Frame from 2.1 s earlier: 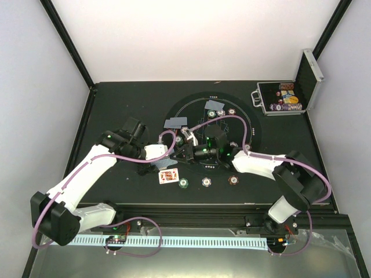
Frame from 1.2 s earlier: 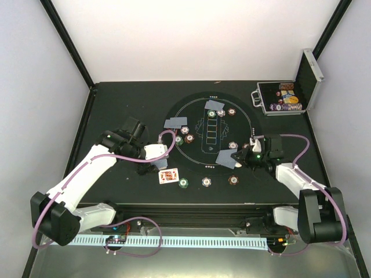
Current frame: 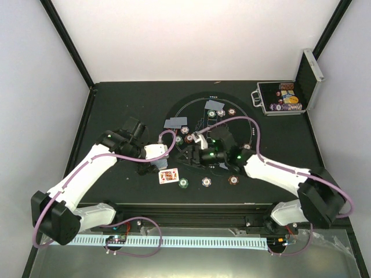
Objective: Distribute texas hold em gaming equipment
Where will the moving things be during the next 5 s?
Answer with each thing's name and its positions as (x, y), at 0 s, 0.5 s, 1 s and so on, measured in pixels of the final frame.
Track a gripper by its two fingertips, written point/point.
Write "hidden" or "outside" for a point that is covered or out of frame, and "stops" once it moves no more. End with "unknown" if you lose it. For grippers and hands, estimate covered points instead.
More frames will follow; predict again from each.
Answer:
red ace playing card: (159, 162) (160, 161) (162, 161) (167, 159) (178, 153) (196, 119) hidden hidden (201, 119) (203, 127) hidden
right gripper: (176, 154)/(176, 160) (162, 158)/(162, 163) (160, 160)/(160, 163) (168, 157)/(168, 159) (178, 151)/(179, 153) (197, 119)/(198, 121) (201, 121)/(202, 123) (203, 124)/(205, 126) (203, 123)/(205, 124) (203, 130)/(206, 130) (207, 121)/(212, 124)

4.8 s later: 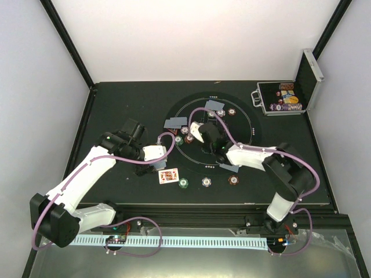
hearts number playing card: (158, 163) (158, 163) (158, 163) (158, 162) (159, 162) (160, 162) (166, 162) (171, 158) (199, 124) hidden hidden
right gripper: (205, 127)/(211, 127) (212, 110)/(213, 118) (197, 131)/(199, 139) (176, 148)/(177, 155) (162, 157)/(162, 163) (159, 160)/(159, 163) (167, 159)/(167, 161) (172, 156)/(173, 158) (199, 123)/(199, 125) (204, 128)/(206, 129) (204, 130)/(208, 131)

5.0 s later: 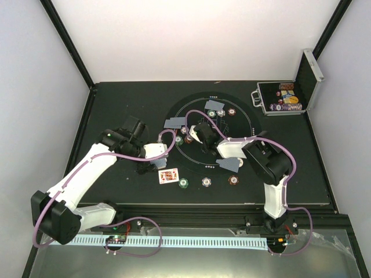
ace of spades playing card: (158, 161) (158, 160) (158, 159) (158, 159) (159, 159) (159, 159) (163, 158) (168, 155) (190, 131) hidden hidden
right gripper: (204, 130)/(208, 131) (201, 125)/(207, 129) (215, 110)/(216, 118) (181, 147)/(182, 153) (162, 155)/(162, 161) (158, 159)/(158, 162) (164, 156)/(164, 158) (170, 153)/(170, 155) (192, 129)/(192, 131) (205, 129)/(207, 130) (206, 131)/(210, 132)

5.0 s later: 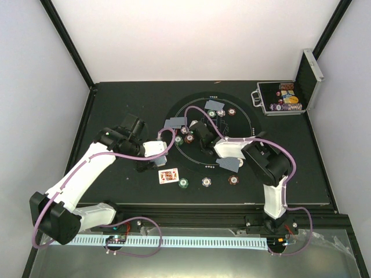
right gripper: (206, 131)/(210, 132) (198, 135)/(201, 138) (190, 138)/(192, 143) (182, 141)/(184, 148) (193, 123)/(195, 131) (201, 126)/(203, 134) (195, 133)/(196, 141) (183, 142)/(185, 149) (171, 151)/(172, 157) (163, 155)/(163, 162) (158, 160)/(158, 163)

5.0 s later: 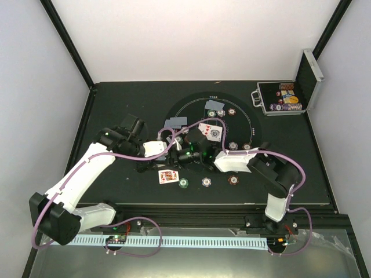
blue-backed playing card: (159, 159) (161, 158) (164, 157) (174, 151) (192, 140) (229, 123) (231, 126) stops
right gripper: (158, 160)/(158, 163) (162, 157)/(162, 160) (166, 155)/(167, 157) (176, 149)/(177, 151) (195, 138)/(196, 140) (231, 121)/(232, 123) (234, 124)/(235, 126) (238, 119)/(237, 125) (184, 141)/(186, 148) (163, 154)/(163, 160) (159, 158)/(159, 161)

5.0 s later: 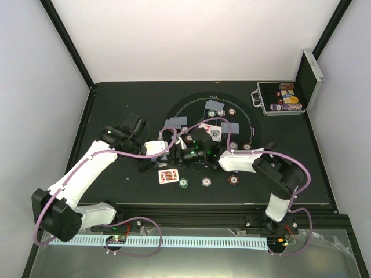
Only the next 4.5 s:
deck of blue-backed cards: (159, 159) (159, 159) (159, 159) (159, 159) (159, 159) (159, 159) (159, 159) (158, 159) (155, 159) (147, 160)
blue-backed playing card: (159, 159) (159, 159) (159, 159) (159, 159) (160, 158) (163, 157) (169, 155) (183, 149) (215, 131) (229, 126)
left gripper: (159, 158)/(158, 163) (159, 158)/(158, 163) (159, 158)/(158, 163) (159, 158)/(158, 163) (159, 158)/(158, 163) (159, 158)/(158, 163) (159, 158)/(158, 163) (158, 158)/(157, 163) (155, 158)/(154, 163) (147, 158)/(147, 163)
right gripper: (158, 158)/(158, 162) (165, 154)/(165, 158) (170, 151)/(170, 157) (163, 153)/(164, 159) (159, 157)/(159, 161) (162, 156)/(162, 159) (167, 153)/(168, 155) (180, 146)/(180, 148) (212, 129)/(212, 131) (227, 124)/(228, 126)

